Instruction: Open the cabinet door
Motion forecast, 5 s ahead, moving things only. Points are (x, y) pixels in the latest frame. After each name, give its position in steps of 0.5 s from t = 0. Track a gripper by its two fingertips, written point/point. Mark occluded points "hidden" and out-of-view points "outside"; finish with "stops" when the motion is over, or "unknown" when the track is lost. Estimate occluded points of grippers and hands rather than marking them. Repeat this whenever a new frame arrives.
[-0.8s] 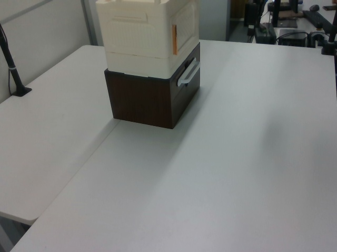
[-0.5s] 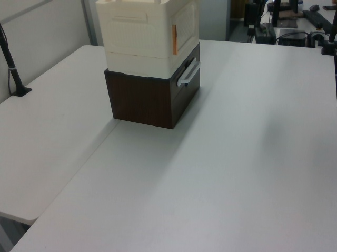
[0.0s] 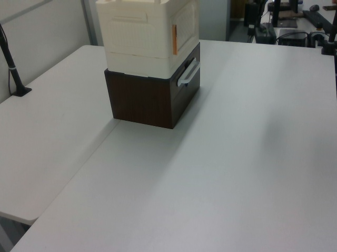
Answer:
gripper: (257, 27)/(251, 35) (257, 27)/(251, 35) (257, 27)/(252, 35) (256, 25)/(254, 33) (244, 22)/(242, 30) (220, 24)/(219, 30) (199, 25)/(197, 28) (187, 25)/(185, 28) (182, 25)/(179, 29) (180, 28)/(177, 31) (176, 27)/(174, 29)

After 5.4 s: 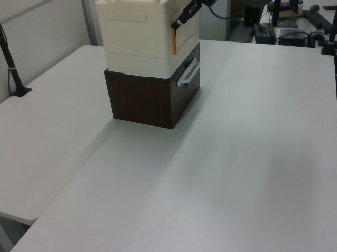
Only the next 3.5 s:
cream cabinet door with wooden handle: (185, 29) (185, 29) (190, 30) (204, 29) (219, 24) (230, 18) (231, 15) (231, 15)
gripper: (175, 27)/(174, 28) (178, 28)/(177, 29) (193, 29)/(192, 30) (215, 29)/(215, 31) (252, 16)/(252, 23) (277, 2)/(273, 8) outside/(277, 2) (261, 12)/(257, 20)

